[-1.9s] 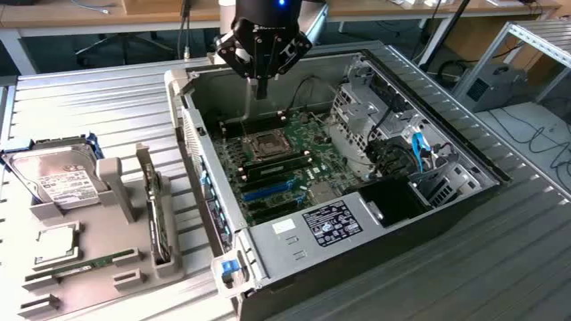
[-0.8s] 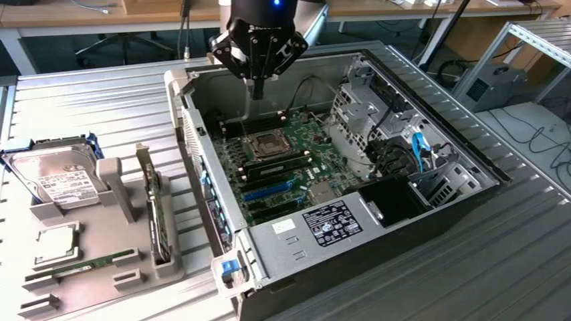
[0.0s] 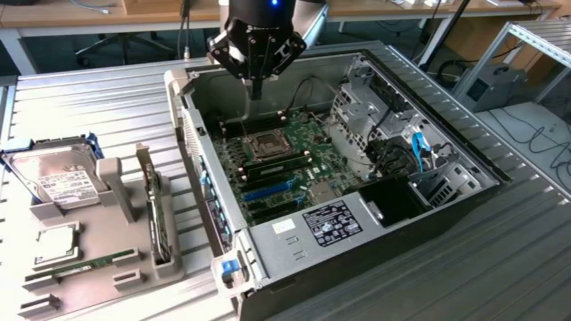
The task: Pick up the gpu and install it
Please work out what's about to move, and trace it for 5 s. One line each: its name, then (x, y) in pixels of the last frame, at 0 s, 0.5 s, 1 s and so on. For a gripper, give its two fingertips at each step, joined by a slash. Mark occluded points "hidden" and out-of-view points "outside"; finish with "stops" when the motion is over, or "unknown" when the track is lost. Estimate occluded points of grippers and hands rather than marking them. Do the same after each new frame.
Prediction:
gripper: (255, 96)/(255, 96) (254, 96)/(253, 96) (253, 96)/(252, 96) (250, 97)/(250, 97) (245, 98)/(244, 98) (242, 98)/(241, 98) (240, 98)/(239, 98) (237, 99)/(237, 99) (235, 99)/(234, 99) stops

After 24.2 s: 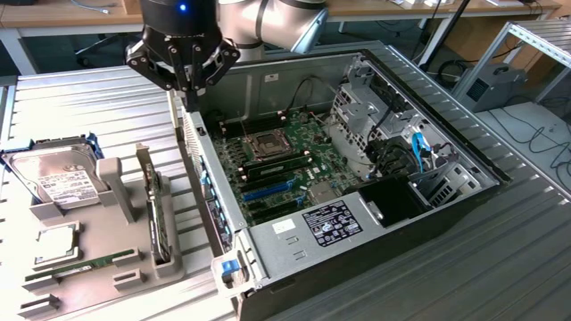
gripper: (193, 108)/(193, 108) (192, 108)/(192, 108) (191, 108)/(191, 108) (190, 108)/(190, 108) (189, 109)/(188, 109) (188, 109)/(187, 109) (186, 109)/(186, 109) (185, 110)/(185, 110) stops

